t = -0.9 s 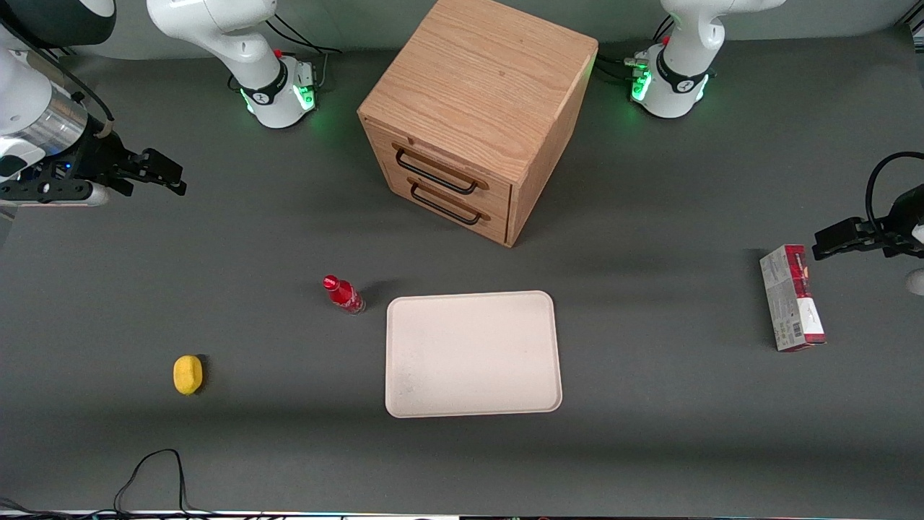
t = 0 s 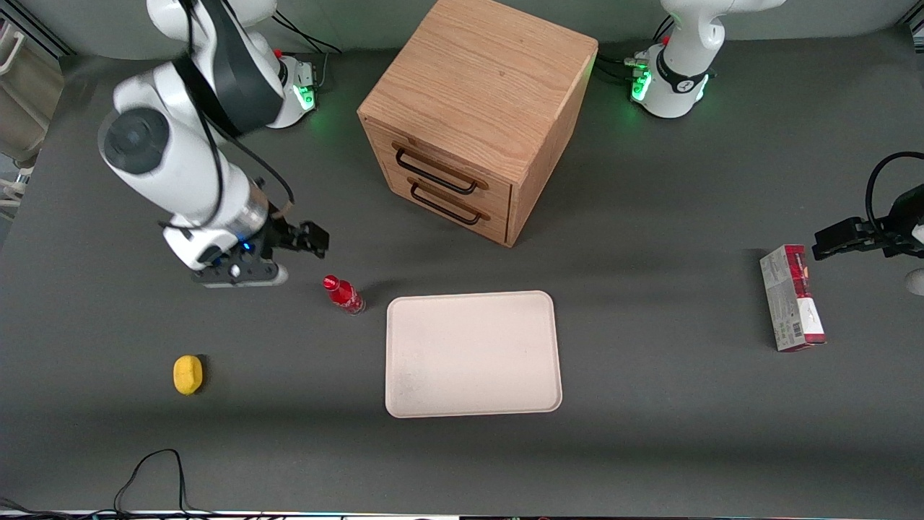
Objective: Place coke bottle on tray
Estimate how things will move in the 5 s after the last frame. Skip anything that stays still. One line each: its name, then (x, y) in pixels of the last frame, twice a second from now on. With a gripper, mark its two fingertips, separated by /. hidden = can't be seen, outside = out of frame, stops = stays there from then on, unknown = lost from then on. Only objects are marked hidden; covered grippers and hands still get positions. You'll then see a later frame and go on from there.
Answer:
red coke bottle: (344, 295) (344, 295) (343, 295) (334, 300) (320, 298) (362, 338) (401, 380) stops
gripper: (272, 255)/(320, 253) (309, 287)/(351, 289) (320, 284)/(353, 285) (324, 296)/(339, 297) (296, 286)/(314, 286) (342, 331)/(360, 330) (384, 370)/(400, 368) (377, 371)/(408, 366) (346, 351)/(395, 346) (221, 257)/(271, 256) (163, 188)/(211, 188)

